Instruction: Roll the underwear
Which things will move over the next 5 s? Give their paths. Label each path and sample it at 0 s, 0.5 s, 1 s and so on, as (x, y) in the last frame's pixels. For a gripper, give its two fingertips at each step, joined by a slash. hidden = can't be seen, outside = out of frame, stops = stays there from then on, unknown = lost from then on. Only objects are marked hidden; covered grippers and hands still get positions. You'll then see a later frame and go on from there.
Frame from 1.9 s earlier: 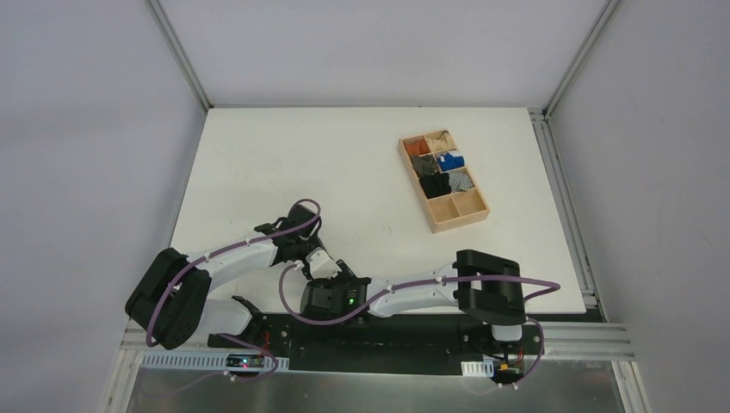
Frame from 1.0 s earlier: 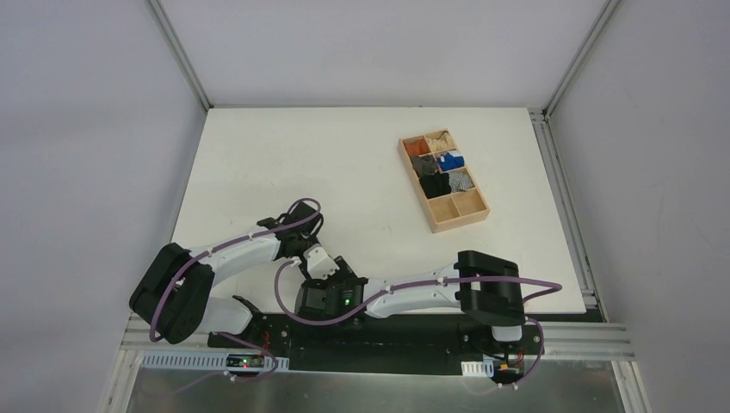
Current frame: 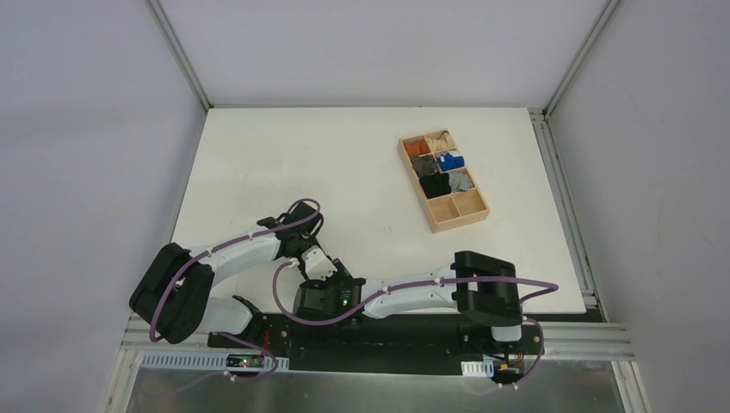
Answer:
robot's left gripper: (334, 283)/(337, 280) (333, 282)/(336, 279) (321, 274)/(335, 261) (317, 273)/(332, 259) (327, 278)/(341, 265) (334, 276)/(342, 269) (337, 277)/(343, 271) (337, 277)/(343, 273) (337, 278)/(343, 273) (333, 273)/(340, 268) (321, 255)/(332, 246)
robot's right gripper: (330, 290)/(345, 279) (335, 287)/(340, 284) (334, 283)/(340, 281) (332, 279)/(338, 278) (333, 279)/(338, 279) (334, 281)/(341, 282) (338, 284)/(358, 275) (331, 288)/(346, 274) (339, 286)/(344, 280) (344, 278)/(344, 278) (363, 277)/(364, 276)

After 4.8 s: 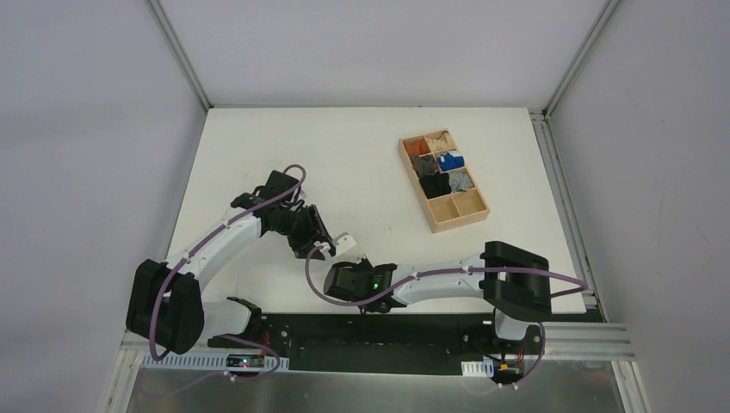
olive green underwear: hidden hidden (430, 218) (450, 207) (444, 205) (439, 205) (445, 200) (453, 194) (451, 193) (446, 195) (448, 202)
robot's left gripper: (325, 256)/(337, 247) (312, 252)/(322, 242) (306, 249)/(316, 239) (306, 249)/(316, 239) (306, 249)/(315, 240) (306, 250)/(315, 240) stops
robot's right gripper: (361, 277)/(362, 276) (374, 261)/(375, 261) (435, 214)/(436, 215) (455, 200)/(456, 201) (445, 206)/(446, 206) (438, 205)/(438, 206) (447, 192)/(448, 193) (450, 197)/(451, 197) (448, 197)/(449, 198) (450, 199)/(451, 199) (460, 207)/(461, 207)

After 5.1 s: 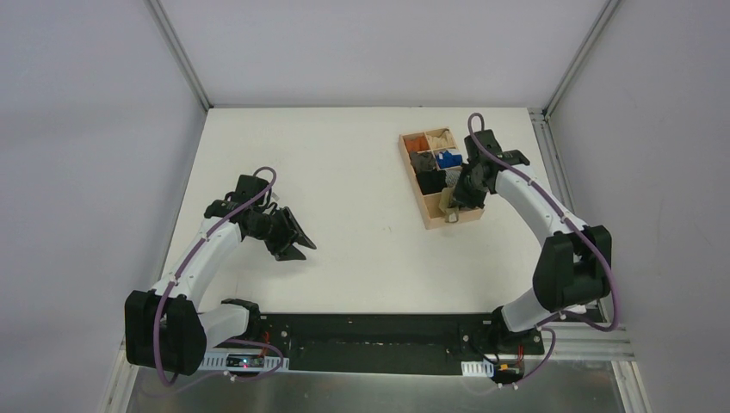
robot's right gripper: (454, 207)/(455, 208) (453, 198)/(454, 198) (450, 204)/(451, 204) (449, 209)/(450, 209) (438, 206)/(439, 206) (438, 213)/(438, 213) (438, 212)/(441, 212) (435, 194)/(447, 198) (444, 211)/(444, 211) (447, 204)/(447, 204) (452, 196)/(452, 196)

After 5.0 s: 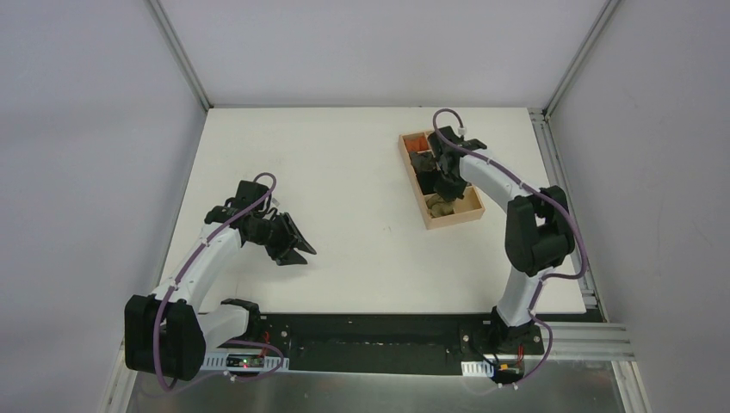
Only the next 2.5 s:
robot's left gripper: (306, 259)/(314, 251) (306, 259)/(315, 251) (306, 259)/(315, 251) (306, 259)/(314, 250) (307, 258)/(314, 250) (296, 240)/(307, 231)
robot's right gripper: (449, 199)/(449, 199) (443, 203)/(443, 203) (444, 193)/(445, 193) (449, 204)/(450, 205) (445, 201)/(449, 202) (456, 168)/(488, 184)

